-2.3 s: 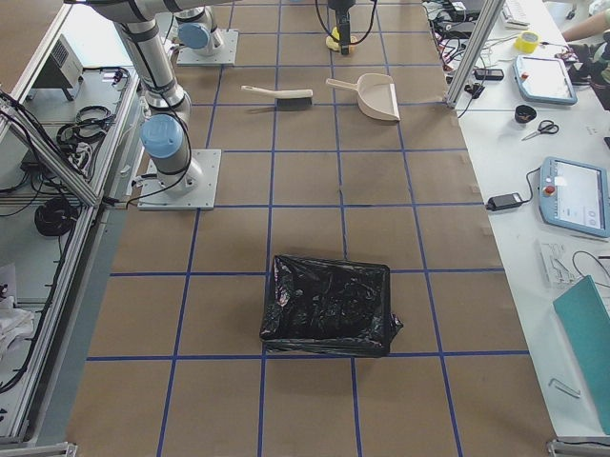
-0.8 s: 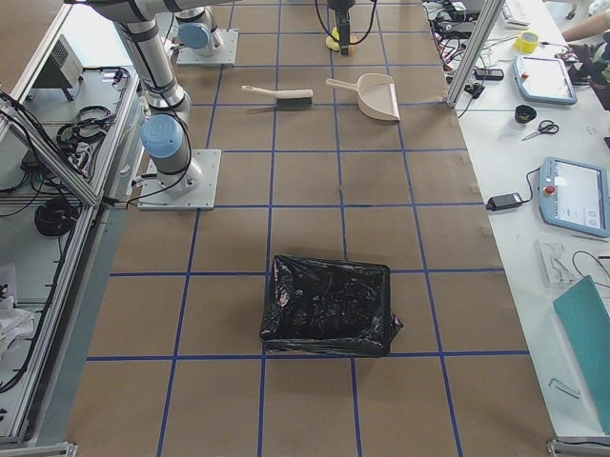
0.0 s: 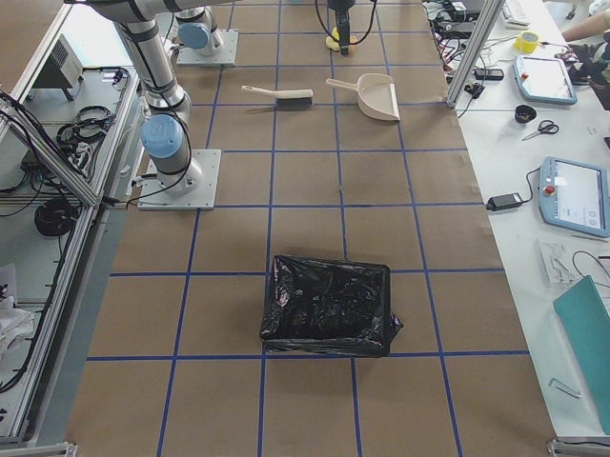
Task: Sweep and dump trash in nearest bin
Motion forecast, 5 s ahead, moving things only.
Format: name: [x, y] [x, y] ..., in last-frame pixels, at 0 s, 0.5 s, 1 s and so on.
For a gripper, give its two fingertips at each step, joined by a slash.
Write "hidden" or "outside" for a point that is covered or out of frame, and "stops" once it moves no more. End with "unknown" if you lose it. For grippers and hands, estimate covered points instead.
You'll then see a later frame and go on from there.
robot's left gripper: outside outside outside outside [349, 4]/[352, 16] [358, 34]/[361, 45] [355, 59]/[357, 71] [346, 73]/[347, 85] [341, 81]/[341, 92] stops
robot's right gripper: [343, 36]/[345, 55] [343, 36]/[345, 55] [343, 36]/[345, 55] [340, 38]/[342, 57] [315, 43]/[316, 62] [289, 50]/[291, 66] [274, 63]/[275, 79] [261, 82]/[261, 97] [252, 85]/[253, 101] stops

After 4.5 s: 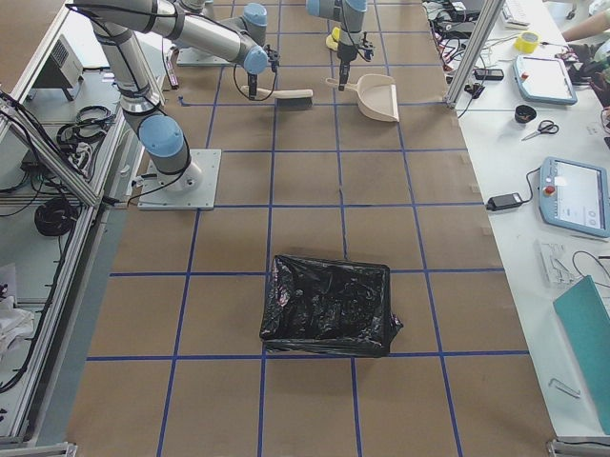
beige hand brush with black bristles: [285, 96] [285, 96] [285, 96] [287, 94] [290, 91] [295, 84] [303, 76] [310, 67] [314, 56] [317, 49] [320, 47]
beige dustpan: [375, 96] [378, 88] [385, 68] [385, 46] [375, 38] [361, 28] [346, 17] [332, 7] [332, 9] [334, 12] [338, 14]
robot's left gripper: [340, 87]/[340, 92] [342, 83]/[341, 87] [352, 58]/[352, 62] [354, 33]/[352, 38] [348, 17]/[343, 20] [342, 0]/[335, 2] outside outside outside outside outside
robot's right gripper: [250, 86]/[250, 101] [249, 89]/[249, 101] [249, 93]/[248, 99] [250, 93]/[250, 97] [253, 87]/[252, 91] [262, 73]/[259, 77] [274, 61]/[269, 65] [284, 49]/[280, 52] [289, 40]/[284, 42] [292, 30]/[288, 32] [297, 28]/[293, 31]

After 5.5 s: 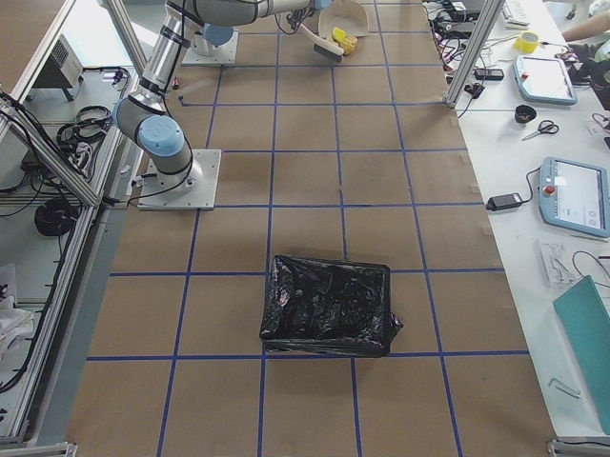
beige hand brush with black bristles: [323, 45] [327, 37] [332, 28] [335, 30] [338, 34] [331, 46] [306, 72] [291, 88] [292, 90] stops
yellow sponge block: [338, 34] [338, 28] [338, 21] [339, 20] [340, 19] [341, 19] hidden hidden hidden hidden hidden
pale yellow food scrap: [333, 42] hidden hidden hidden hidden [329, 23] hidden hidden hidden hidden hidden
orange-brown bread piece: [349, 44] [351, 33] [354, 22] [354, 18] [353, 17] [353, 15] hidden hidden hidden hidden hidden
robot's left gripper: outside outside outside [344, 0]/outside [344, 1]/[338, 0] outside outside outside outside outside outside
robot's right gripper: [297, 29]/[293, 32] [298, 27]/[296, 31] [298, 27]/[297, 31] [298, 30]/[299, 35] [300, 25]/[301, 30] [297, 40]/[297, 44] [269, 68]/[270, 72] [251, 85]/[250, 90] [253, 84]/[252, 89] [257, 86]/[256, 90] [257, 88]/[256, 92]

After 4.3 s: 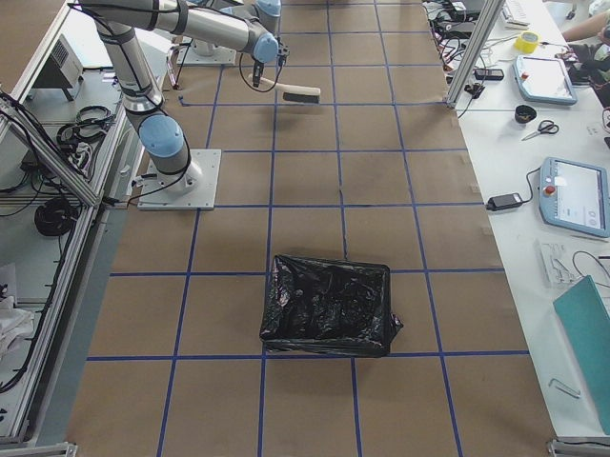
robot's right gripper: [256, 84]/[255, 88] [257, 87]/[256, 91] [259, 88]/[258, 93] [264, 84]/[261, 93] [287, 59]/[286, 70] [318, 34]/[320, 48] [332, 45]/[333, 60] [337, 45]/[339, 63] [340, 41]/[340, 60] [336, 42]/[336, 61] [328, 43]/[328, 61]

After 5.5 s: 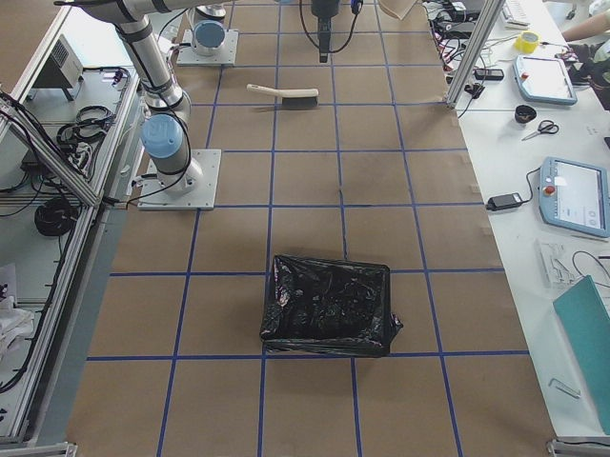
beige dustpan: [396, 2] [399, 20] [401, 38] [394, 60] [386, 75] [379, 91] [377, 96] stops
robot's left gripper: outside [371, 2]/[368, 6] [364, 29]/[363, 33] [358, 53]/[357, 57] [350, 72]/[350, 76] [346, 80]/[346, 84] [345, 83]/[345, 87] [346, 84]/[346, 88] [345, 84]/[345, 90] [349, 72]/[348, 84] [349, 54]/[349, 67]

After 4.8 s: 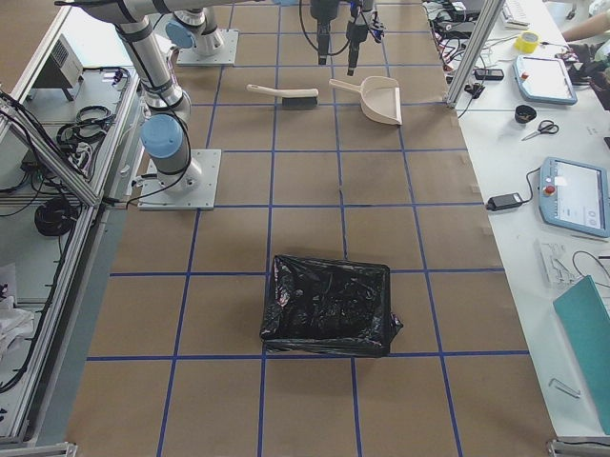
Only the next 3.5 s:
robot's left gripper: [350, 62]/[350, 75] [346, 41]/[347, 54] [338, 17]/[339, 31] outside/[318, 6] outside outside stops

